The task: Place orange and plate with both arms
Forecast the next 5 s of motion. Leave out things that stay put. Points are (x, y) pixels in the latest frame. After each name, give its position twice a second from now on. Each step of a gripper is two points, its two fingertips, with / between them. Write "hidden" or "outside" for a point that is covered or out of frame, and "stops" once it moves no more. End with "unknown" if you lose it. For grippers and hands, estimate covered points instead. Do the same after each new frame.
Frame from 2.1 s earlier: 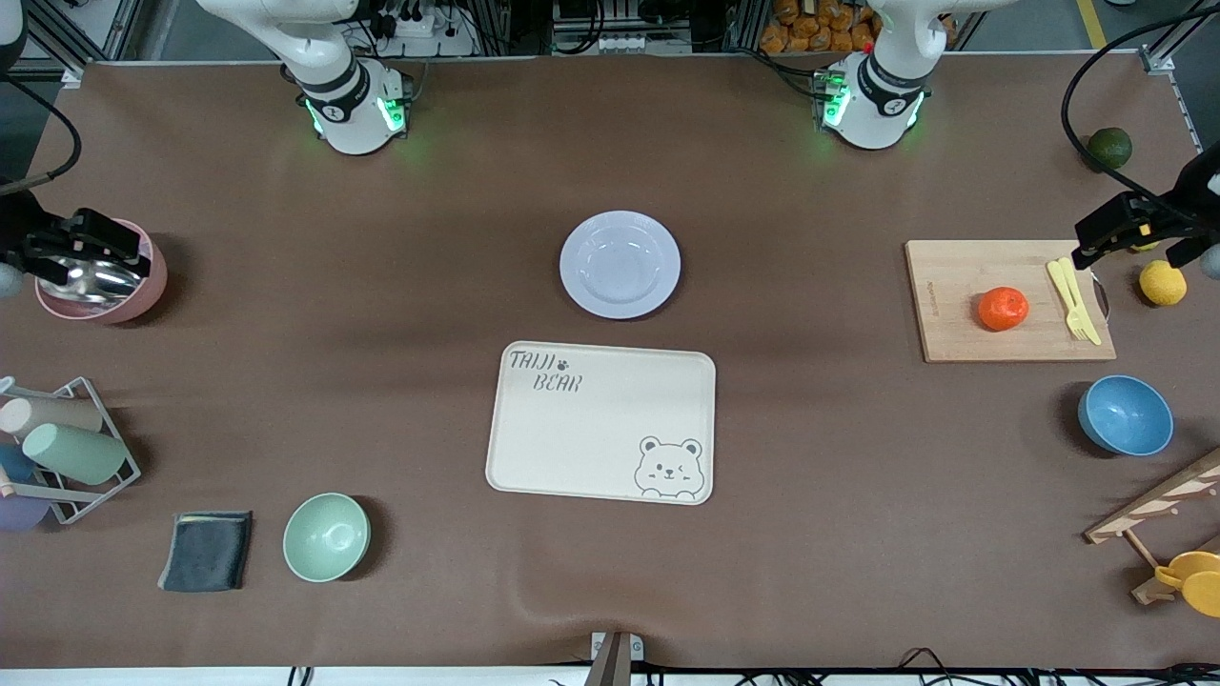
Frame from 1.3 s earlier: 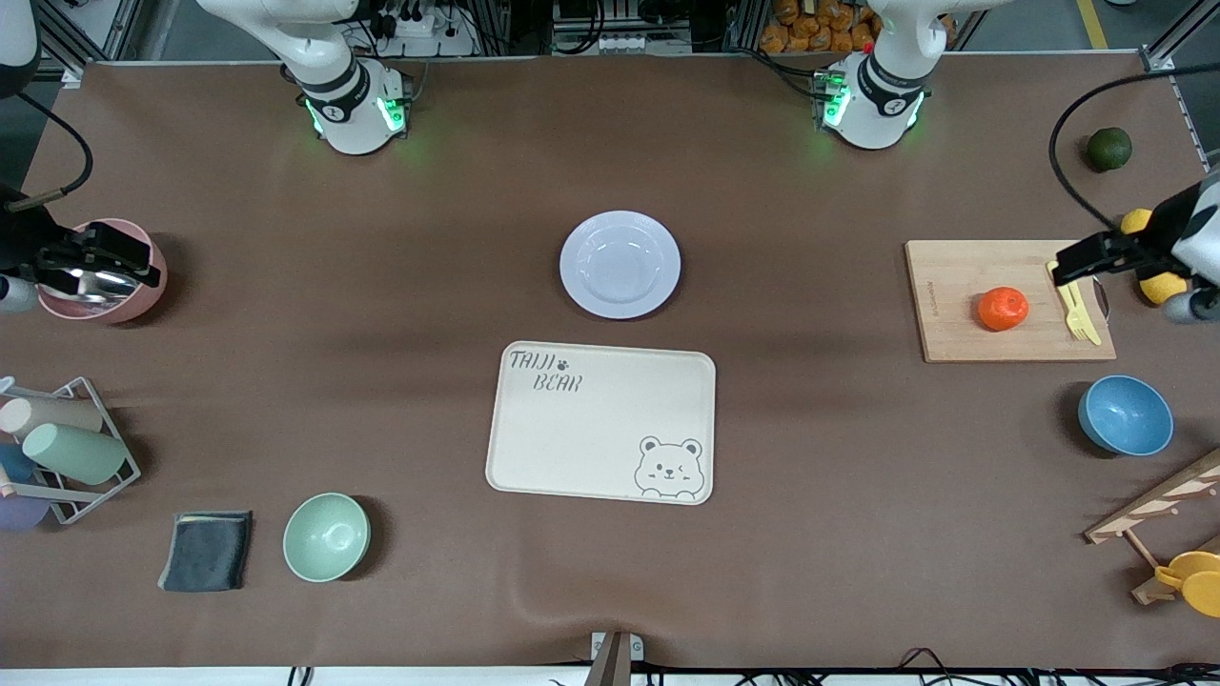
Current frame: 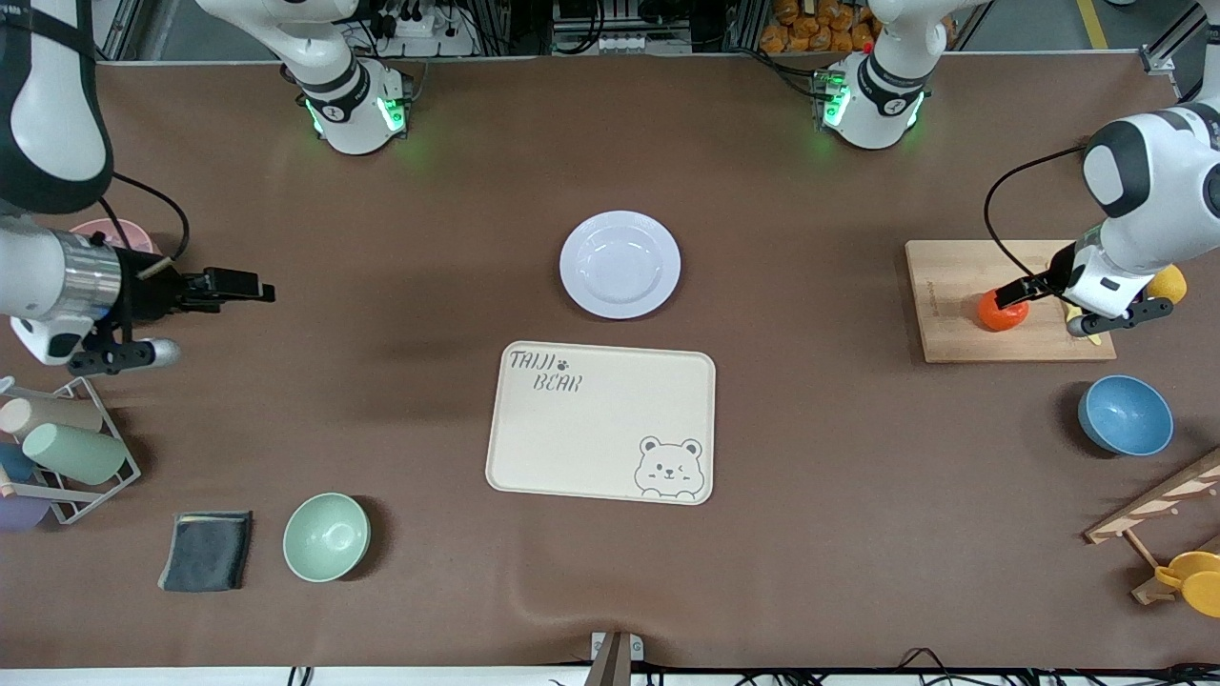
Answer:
orange fruit: (1003, 309) (1003, 309) (1002, 309) (1001, 309) (999, 309) (986, 327) (902, 322) (789, 303) hidden hidden hidden
robot's left gripper: (1002, 305)/(1053, 291) (992, 310)/(1041, 298) (985, 313)/(1031, 301) (980, 316)/(1026, 304) (983, 316)/(1018, 307) (973, 334)/(1011, 328) (886, 330)/(928, 322) (750, 300)/(791, 289) (661, 266)/(698, 253) (607, 245)/(641, 231) (607, 256)/(638, 243)
robot's right gripper: (221, 305)/(271, 294) (267, 309)/(308, 302) (294, 315)/(330, 310) (327, 319)/(356, 312) (341, 321)/(367, 315) (360, 321)/(384, 317) (397, 318)/(418, 312) (428, 317)/(451, 311) (447, 313)/(468, 304) (464, 308)/(486, 300) (475, 312)/(500, 302)

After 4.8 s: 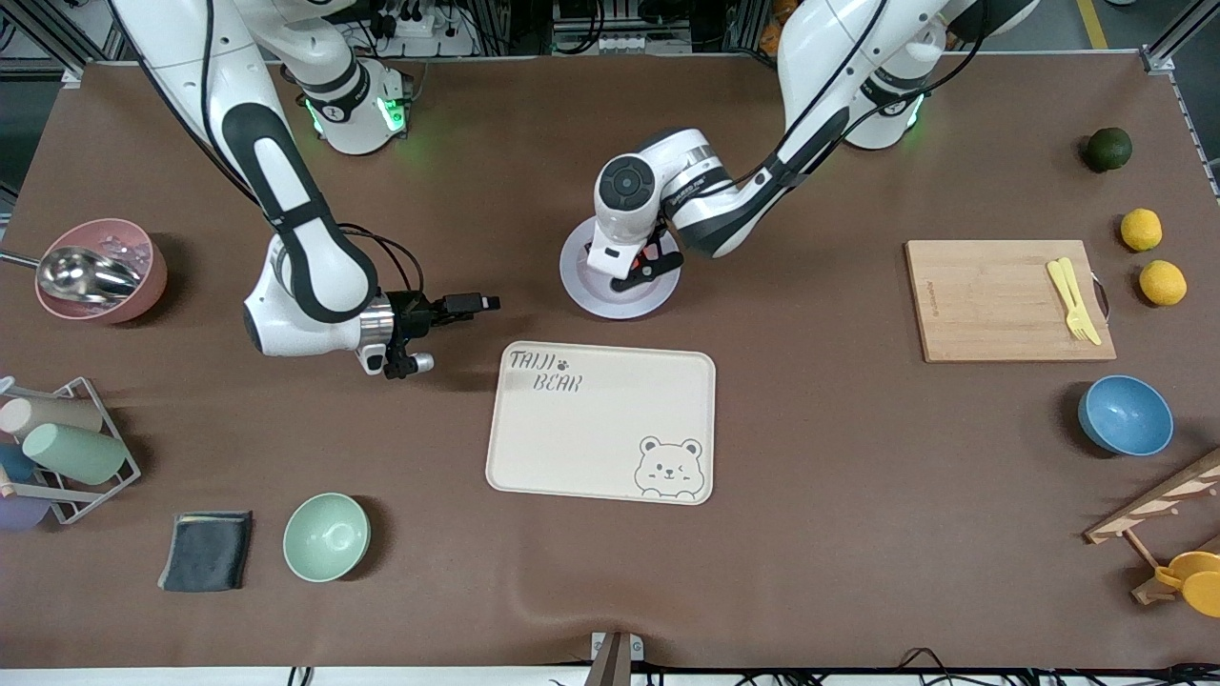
orange fruit: hidden hidden hidden (623, 259) (623, 259) (623, 259) (623, 259) (628, 259) (640, 264) (650, 267) (657, 282)
robot's left gripper: (609, 256)/(641, 242) (606, 263)/(638, 249) (600, 285)/(644, 264) (646, 312)/(696, 283) (772, 383)/(829, 355) (914, 382)/(981, 359) (972, 345)/(1047, 327) (1025, 308)/(1106, 298) (1037, 285)/(1119, 282) stops
robot's right gripper: (474, 312)/(499, 302) (484, 309)/(509, 300) (503, 305)/(528, 294) (520, 295)/(543, 283) (539, 285)/(562, 272) (552, 280)/(573, 269) (565, 276)/(584, 265) (573, 274)/(587, 267) (582, 272)/(585, 270) (592, 268)/(594, 267) (597, 276)/(599, 275)

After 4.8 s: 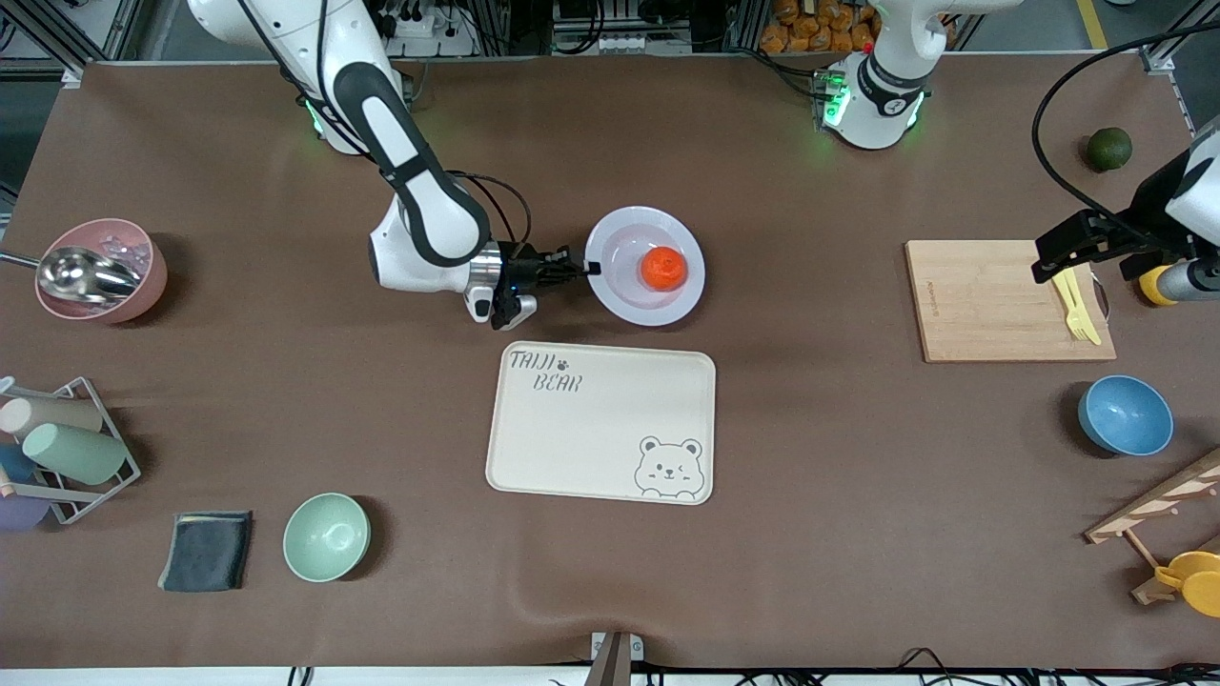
orange fruit: (663, 269) (642, 312) (627, 355) (627, 392) (632, 414) stops
pale lavender plate: (644, 267) (621, 308) (606, 349) (609, 385) (615, 408) stops
robot's right gripper: (599, 269)/(601, 268) (575, 304)/(576, 303) (555, 339)/(556, 339) (560, 381)/(562, 381) (565, 398)/(567, 398) (553, 404)/(564, 403) (544, 405)/(555, 404) (531, 404)/(544, 404) (478, 400)/(492, 401) (374, 392)/(396, 391) (257, 383)/(292, 371)

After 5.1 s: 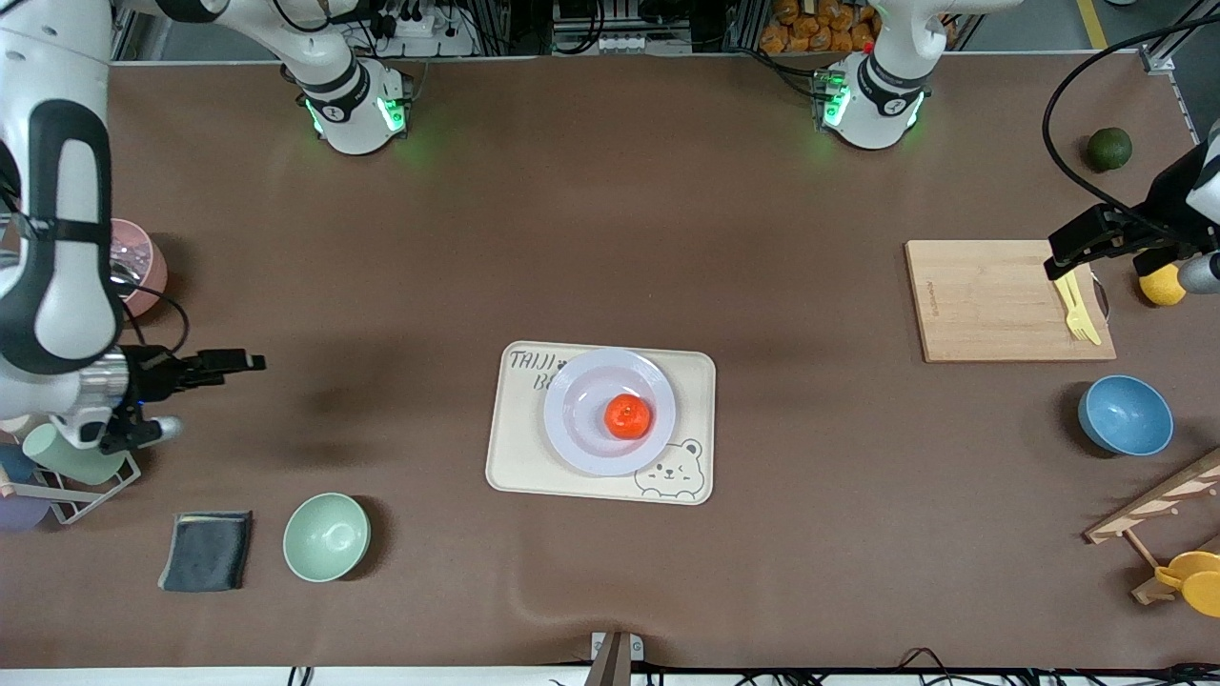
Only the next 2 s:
robot's right gripper: (223, 376)/(261, 363) (117, 329)/(167, 308) (104, 280)/(159, 257) (83, 236)/(150, 215) (67, 242)/(142, 223)

